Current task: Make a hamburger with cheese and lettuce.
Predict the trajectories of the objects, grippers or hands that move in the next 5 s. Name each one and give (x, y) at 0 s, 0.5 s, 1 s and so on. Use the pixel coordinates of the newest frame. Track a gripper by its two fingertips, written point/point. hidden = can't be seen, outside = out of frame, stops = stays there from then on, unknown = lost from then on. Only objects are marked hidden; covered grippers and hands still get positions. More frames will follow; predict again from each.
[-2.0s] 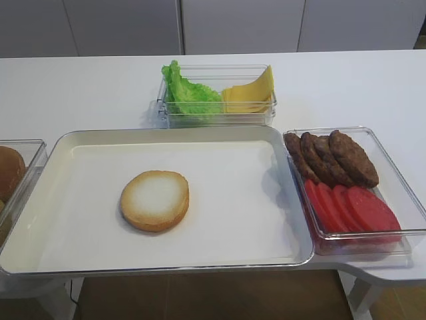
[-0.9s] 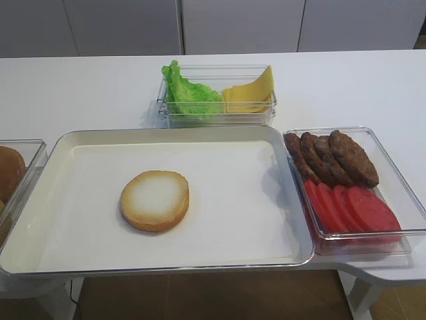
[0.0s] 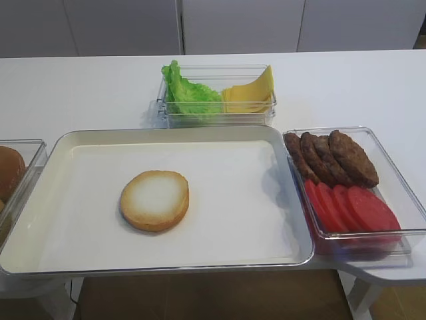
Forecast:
robot's right gripper: outside outside outside (205, 9)/(231, 15) (177, 42)/(200, 49) (167, 60)/(188, 67) (170, 70)/(184, 75) (168, 72)/(177, 75) (165, 71)/(177, 75) (168, 71)/(174, 74) (169, 63)/(171, 64)

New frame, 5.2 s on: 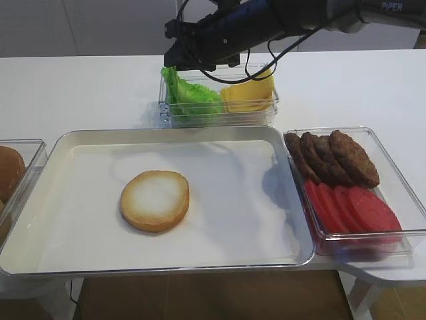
green lettuce leaf: (176, 87) (176, 87) (176, 87) (177, 83) (178, 75) (198, 34) (230, 47) (249, 128) (220, 161) (227, 160) (233, 159)
robot's right gripper: (165, 62)/(175, 65) (165, 66)/(177, 70) (168, 70)/(176, 73) (171, 69)/(173, 69) (171, 43)/(172, 43) outside outside (239, 87)/(241, 88) (195, 127)/(197, 127) (190, 133)/(192, 133) (215, 131)/(217, 130)

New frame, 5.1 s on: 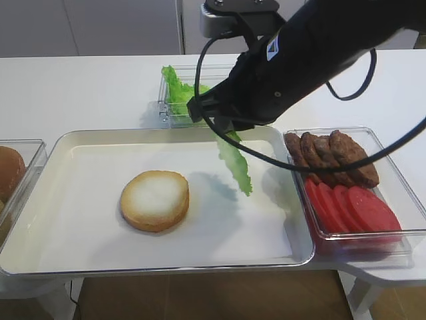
green lettuce leaf: (234, 159) (223, 163) (210, 168) (200, 172) (191, 178) (184, 181) (179, 182) (177, 186) (167, 191) (160, 193) (160, 193)
robot's right gripper: (219, 127)/(221, 126) (210, 128)/(212, 127) (196, 137)/(198, 136) (186, 135)/(188, 134) (167, 147)/(169, 146) (155, 146)/(158, 145) (150, 149)/(152, 148) (147, 157)/(149, 156) (139, 160)/(152, 156) (156, 171)/(186, 160) (267, 127)/(295, 117)

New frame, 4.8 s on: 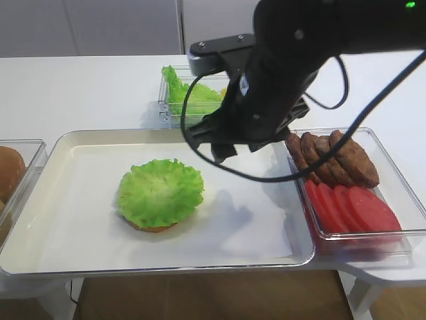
robot's right gripper: (215, 160)/(243, 150) (334, 110)/(364, 102) (407, 124)/outside outside outside stops

